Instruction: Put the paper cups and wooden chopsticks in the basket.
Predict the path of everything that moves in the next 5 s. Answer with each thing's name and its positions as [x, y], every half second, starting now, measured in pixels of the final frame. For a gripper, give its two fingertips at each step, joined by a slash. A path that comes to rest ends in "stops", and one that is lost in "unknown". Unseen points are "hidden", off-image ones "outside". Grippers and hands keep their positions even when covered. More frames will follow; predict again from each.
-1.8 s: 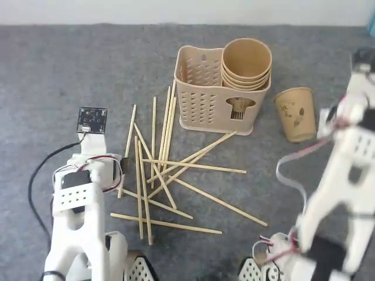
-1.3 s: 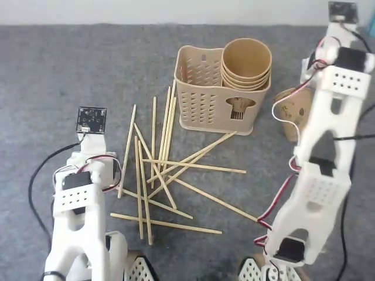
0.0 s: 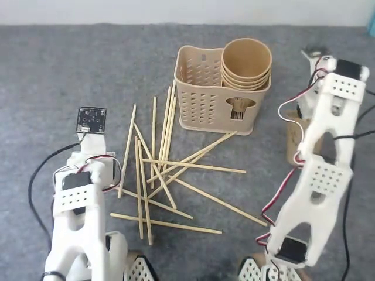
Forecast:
brown paper cup: [305, 141] [307, 148] [309, 154] [306, 155] [303, 154] [315, 117] [293, 77] [257, 52] [254, 59] stops
right gripper: [305, 121]/[323, 126] [316, 131]/[336, 138] [325, 140]/[341, 147] [321, 150]/[333, 156] [321, 151]/[326, 155] [336, 118]/[341, 121] [317, 81]/[323, 82] [282, 57]/[289, 56] [277, 64]/[286, 63] [276, 71]/[290, 69] [274, 89]/[295, 87]

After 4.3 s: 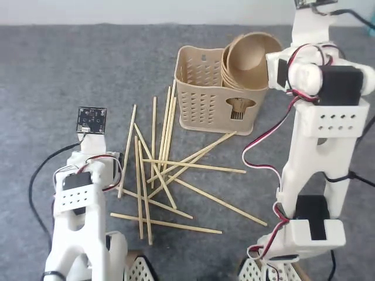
brown paper cup: [254, 61] [254, 60] [254, 58] [251, 59] [247, 60] stops
wooden chopstick: [194, 166] [194, 166] [194, 166] [194, 166] [194, 166] [194, 166] [194, 166] [194, 166] [193, 171] [192, 181] [196, 151]
wooden chopstick: [192, 157] [192, 157] [192, 157] [192, 157] [192, 157] [192, 157] [192, 157] [192, 157] [193, 160] [196, 164] [196, 164]
left gripper: [103, 167]/[107, 167] [103, 167]/[107, 167] [103, 167]/[107, 167] [103, 167]/[107, 167] [103, 167]/[107, 167] [88, 168]/[92, 167] [74, 168]/[78, 166] [70, 166]/[74, 164] [67, 163]/[71, 161] [63, 159]/[67, 157] [68, 158]/[72, 156]
right gripper: [277, 64]/[288, 63] [275, 83]/[293, 81] [273, 102]/[298, 99] [273, 104]/[298, 102] [272, 103]/[296, 100] [226, 148]/[242, 139] [186, 167]/[201, 154] [175, 170]/[188, 157] [174, 173]/[183, 163] [175, 176]/[179, 172] [179, 141]/[184, 137]

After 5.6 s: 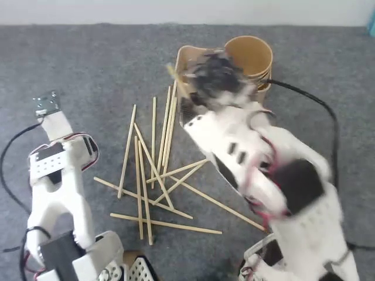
wooden chopstick: [200, 116] [246, 123] [264, 146] [263, 147] [262, 148] [259, 150] stops
left gripper: [74, 157]/[78, 155] [99, 152]/[105, 152] [104, 143]/[112, 144] [107, 137]/[118, 139] [109, 132]/[123, 135] [118, 125]/[135, 130] [122, 123]/[134, 126] [125, 122]/[132, 124] [118, 119]/[132, 122] [123, 130]/[136, 134] [123, 131]/[131, 133]
right gripper: [183, 100]/[190, 95] [247, 108]/[257, 107] [266, 133]/[274, 133] [265, 133]/[273, 134] [264, 133]/[273, 134] [261, 135]/[269, 135] stops

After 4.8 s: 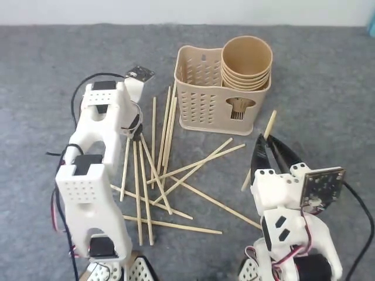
wooden chopstick: [259, 150] [260, 148] [261, 125] [249, 78] [233, 36] [214, 49] [196, 93] stops
wooden chopstick: [126, 155] [117, 135] [105, 109] [107, 118] [111, 131] [110, 131] [106, 125] [109, 91] [150, 41] [185, 39] [196, 58]
left gripper: [126, 136]/[135, 139] [120, 123]/[125, 125] [104, 95]/[110, 96] [102, 103]/[108, 102] [102, 116]/[108, 113] [101, 115]/[107, 112] [97, 111]/[103, 108] [98, 76]/[105, 73] [138, 23]/[146, 20] [178, 18]/[185, 18] [151, 43]/[166, 42]
right gripper: [261, 135]/[269, 135] [262, 132]/[270, 133] [264, 117]/[273, 116] [252, 68]/[261, 68] [236, 20]/[245, 20] [223, 15]/[233, 14] [241, 59]/[260, 59] [250, 132]/[257, 132] [243, 141]/[247, 142] [242, 141]/[246, 142] [233, 151]/[237, 151]

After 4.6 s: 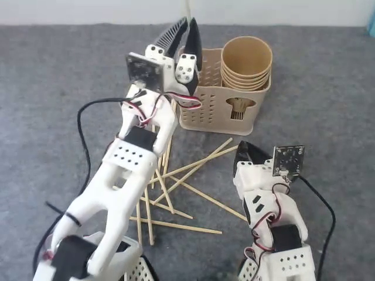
wooden chopstick: [192, 38] [198, 63] [204, 88] [206, 98] stops
wooden chopstick: [217, 203] [217, 203] [217, 203] [217, 203] [217, 203] [217, 203] [217, 203] [219, 212] [220, 221] stops
wooden chopstick: [145, 193] [145, 193] [145, 193] [145, 193] [145, 193] [145, 193] [145, 193] [145, 193] [145, 193] [140, 193] [135, 193]
left gripper: [186, 17]/[193, 18] [143, 50]/[160, 48] [100, 82]/[126, 79] [82, 108]/[111, 103] [81, 129]/[106, 122] [81, 145]/[103, 137] [81, 145]/[103, 137] [99, 152]/[122, 146] [118, 158]/[142, 155] [120, 158]/[138, 155] [121, 158]/[134, 156]
right gripper: [242, 141]/[246, 142] [231, 153]/[235, 153] [220, 165]/[225, 165] [209, 175]/[215, 172] [199, 182]/[207, 177] [190, 189]/[200, 181] [190, 194]/[200, 184] [195, 200]/[202, 193] [200, 205]/[204, 201] stops

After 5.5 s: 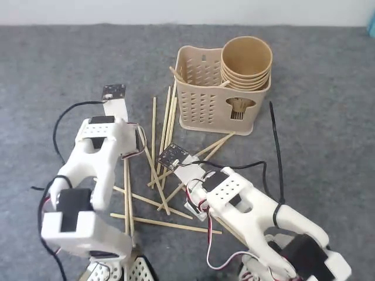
wooden chopstick: [220, 221] [220, 221] [220, 221] [220, 221] [220, 221] [220, 221] [225, 215] [229, 203] [208, 140] [197, 102] [200, 100]
wooden chopstick: [126, 193] [128, 176] [127, 172] [123, 175] [118, 176] [114, 177] [119, 166] [130, 144] [132, 140] [132, 137] [129, 137]
wooden chopstick: [130, 194] [132, 176] [135, 172] [137, 174] [137, 174] [137, 174] [134, 174] stops
wooden chopstick: [194, 173] [194, 173] [194, 173] [194, 173] [194, 173] [194, 173] [204, 171] [216, 170] [195, 168] [183, 167] [183, 167]
left gripper: [123, 157]/[130, 157] [127, 140]/[134, 141] [127, 138]/[144, 140] [124, 143]/[144, 146] [121, 148]/[135, 150] [117, 152]/[126, 154] [120, 143]/[126, 143] [125, 119]/[131, 119] [125, 116]/[131, 115] [124, 113]/[130, 112] [122, 113]/[128, 112]
right gripper: [200, 205]/[204, 201] [200, 205]/[204, 201] [200, 205]/[204, 201] [200, 205]/[204, 201] [200, 205]/[204, 201] [200, 205]/[204, 201] [203, 198]/[208, 194] [209, 184]/[214, 180] [195, 117]/[201, 113] [192, 69]/[202, 65] [208, 50]/[222, 46]

